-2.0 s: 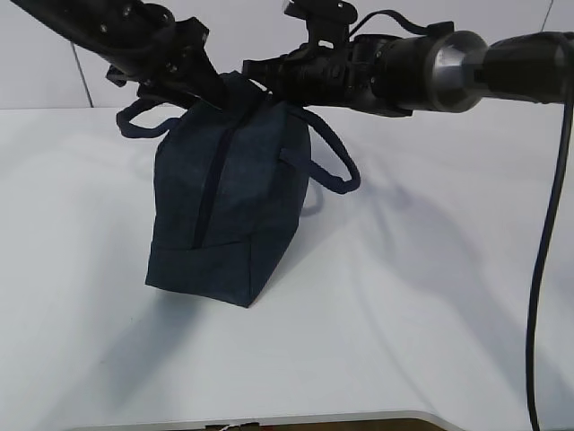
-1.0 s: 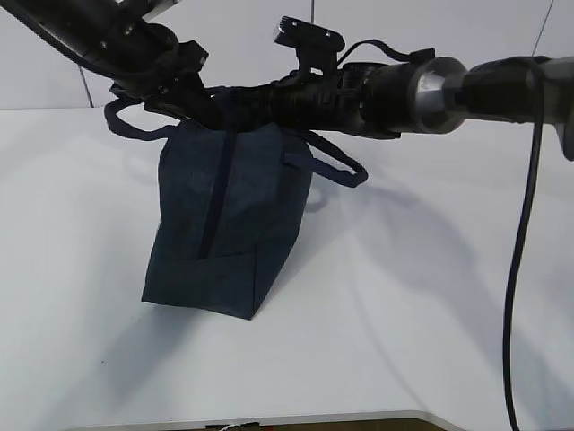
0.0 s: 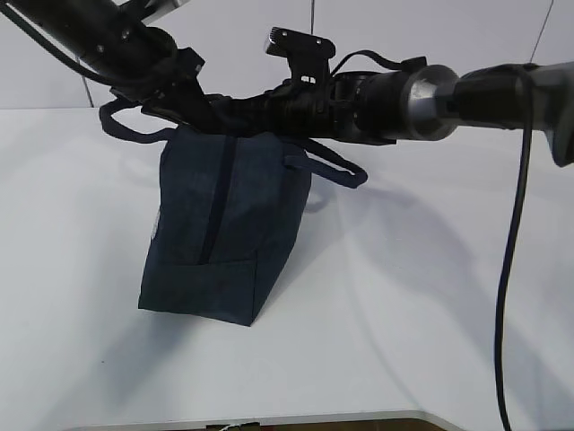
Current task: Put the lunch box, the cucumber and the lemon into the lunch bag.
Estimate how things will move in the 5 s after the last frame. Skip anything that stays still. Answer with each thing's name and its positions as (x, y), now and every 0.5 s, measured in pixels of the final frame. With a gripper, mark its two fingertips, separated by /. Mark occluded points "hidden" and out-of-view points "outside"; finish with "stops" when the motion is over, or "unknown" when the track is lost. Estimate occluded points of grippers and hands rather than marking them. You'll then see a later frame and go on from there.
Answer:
dark blue lunch bag: (227, 207) (223, 207) (220, 207) (215, 207) (210, 206) (208, 206) (209, 206) (212, 205) stops
robot's left gripper: (213, 126)/(213, 126) (215, 130)/(215, 130) (214, 133)/(214, 133) (201, 132)/(205, 131) (188, 132)/(198, 129) (185, 131)/(196, 128) (182, 134)/(193, 130) (157, 126)/(173, 122) (99, 102)/(118, 102) (66, 58)/(87, 58) (21, 56)/(43, 54)
robot's right gripper: (264, 118)/(265, 118) (270, 97)/(271, 97) (267, 79)/(293, 74) (270, 9)/outside outside (287, 40)/(299, 6) (318, 73)/(333, 41) (341, 108)/(356, 75) (388, 101)/(412, 71) (421, 153)/(447, 123) (423, 159)/(456, 132)

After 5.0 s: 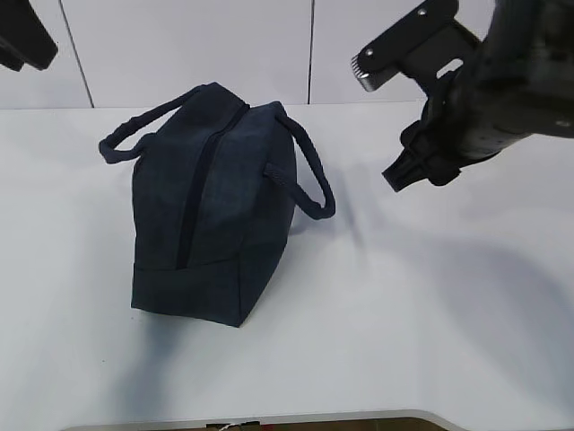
robot's left gripper: (21, 56)/(43, 54) outside outside outside outside stops
robot's right gripper: (423, 159)/(456, 132) (444, 197)/(480, 171) (477, 228)/(516, 200) (516, 152)/(560, 127) outside outside stops

